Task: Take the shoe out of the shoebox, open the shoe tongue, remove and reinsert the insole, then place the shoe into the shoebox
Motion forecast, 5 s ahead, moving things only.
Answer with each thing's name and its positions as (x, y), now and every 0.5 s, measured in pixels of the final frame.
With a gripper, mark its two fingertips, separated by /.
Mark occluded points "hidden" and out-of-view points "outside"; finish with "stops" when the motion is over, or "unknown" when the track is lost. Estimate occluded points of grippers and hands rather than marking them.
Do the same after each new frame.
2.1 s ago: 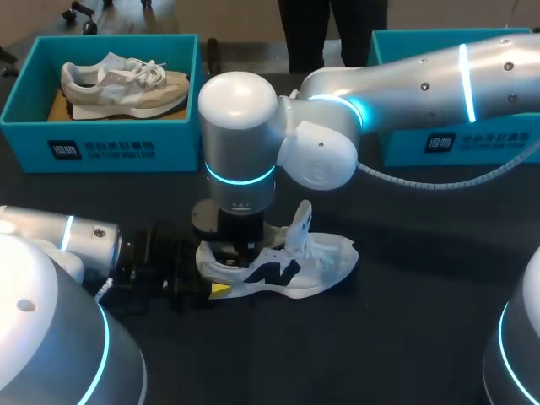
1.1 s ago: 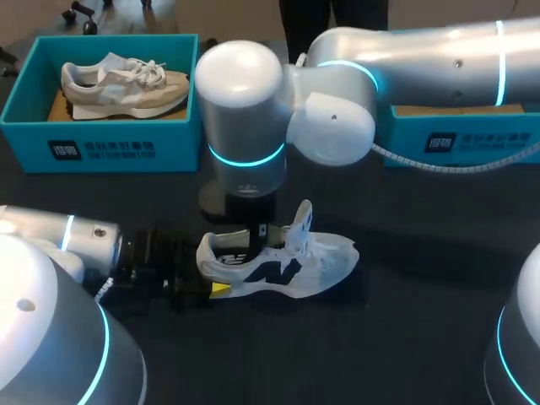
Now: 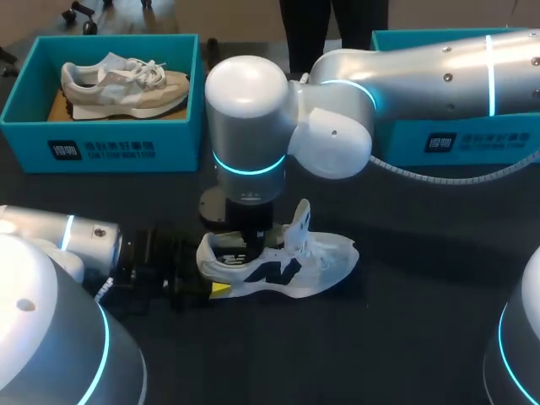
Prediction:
black insole: (277, 265) (277, 264) (277, 265) (277, 266) (277, 265) (276, 259) (273, 248) (266, 243) (258, 245) (252, 248) (253, 247)
robot's right gripper: (255, 257)/(255, 247) (253, 261)/(254, 243) (254, 270)/(256, 254) (255, 264)/(255, 263) (262, 263)/(262, 262) (265, 246)/(265, 245) (268, 232)/(268, 231) (258, 224)/(258, 224) (246, 230)/(246, 230) (237, 232)/(237, 232) (236, 237)/(234, 226)

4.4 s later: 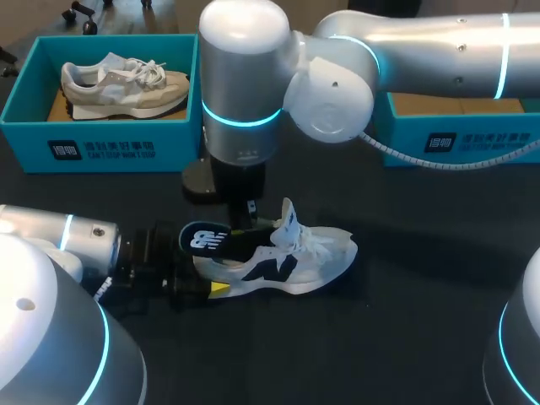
robot's right gripper: (238, 232)/(238, 232) (236, 234)/(235, 228) (237, 240)/(236, 207) (239, 243)/(238, 206) (232, 240)/(232, 212) (240, 239)/(239, 213) (240, 227)/(241, 211) (239, 233)/(235, 223) (236, 242)/(232, 232) (232, 246)/(229, 240) (232, 244)/(230, 241)

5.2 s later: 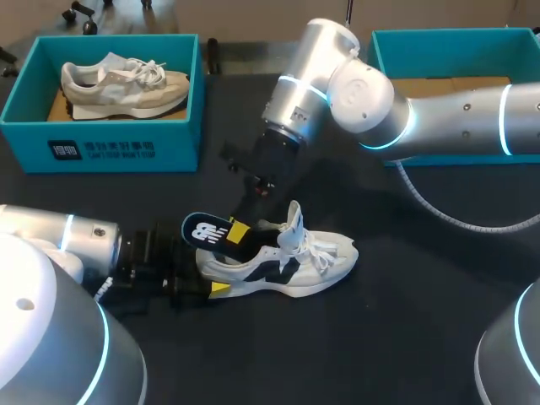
black insole: (254, 246) (254, 246) (254, 246) (246, 238) (238, 226) (231, 195) (221, 154) (204, 120) (207, 96) (210, 71) (215, 61)
robot's right gripper: (232, 243)/(230, 240) (227, 239)/(225, 236) (228, 243)/(225, 241) (226, 243)/(226, 243) (213, 220)/(212, 220) (209, 182)/(209, 182) (195, 134)/(195, 133) (183, 111)/(183, 110) (183, 102)/(183, 101) (196, 58)/(196, 57) (190, 25)/(190, 25)

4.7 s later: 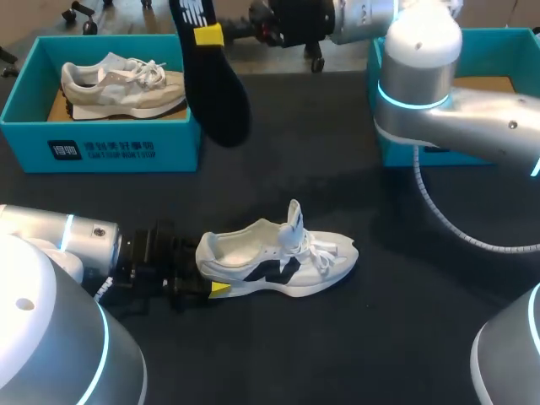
black insole: (211, 62) (218, 61) (226, 61) (244, 67) (265, 78) (280, 84) (296, 83) (322, 91) (333, 115) (328, 131) (320, 135)
robot's right gripper: (195, 38)/(195, 37) (192, 19)/(192, 19) (196, 21)/(196, 21) (227, 29)/(227, 29) (249, 38)/(249, 38) (263, 46)/(263, 46) (272, 35)/(272, 35) (307, 44)/(307, 44) (316, 75)/(316, 75) (312, 92)/(312, 93) (302, 97)/(303, 98)

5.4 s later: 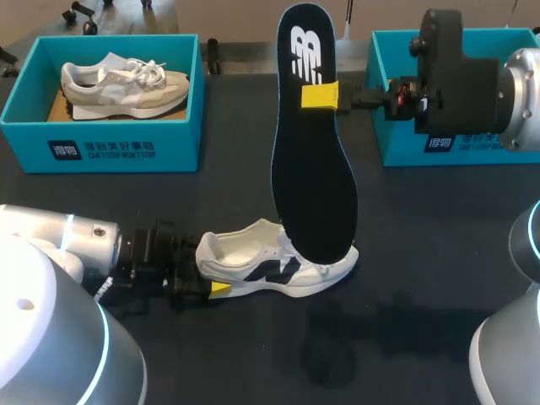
robot's left gripper: (228, 253)/(229, 286) (216, 251)/(215, 287) (199, 247)/(198, 282) (194, 245)/(191, 279) (199, 240)/(196, 273) (206, 233)/(204, 268) (206, 234)/(206, 272) (207, 235)/(209, 274) (213, 221)/(216, 260) (222, 199)/(228, 236) (240, 211)/(244, 244)

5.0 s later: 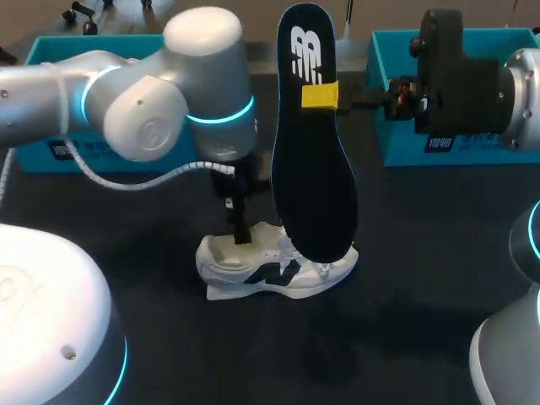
white sneaker with black logo: (277, 262) (277, 262) (277, 262) (273, 260) (286, 243) (285, 246) (278, 246) (273, 240) (289, 247) (293, 262) (293, 263)
robot's left gripper: (240, 211)/(244, 244) (257, 233)/(259, 251) (262, 249)/(262, 251) (262, 245)/(261, 246) (282, 222)/(281, 223) (282, 224)/(280, 225) (278, 227)/(276, 228) (283, 225)/(281, 225) (297, 232)/(295, 231) (302, 248)/(301, 248) (320, 245)/(296, 243)

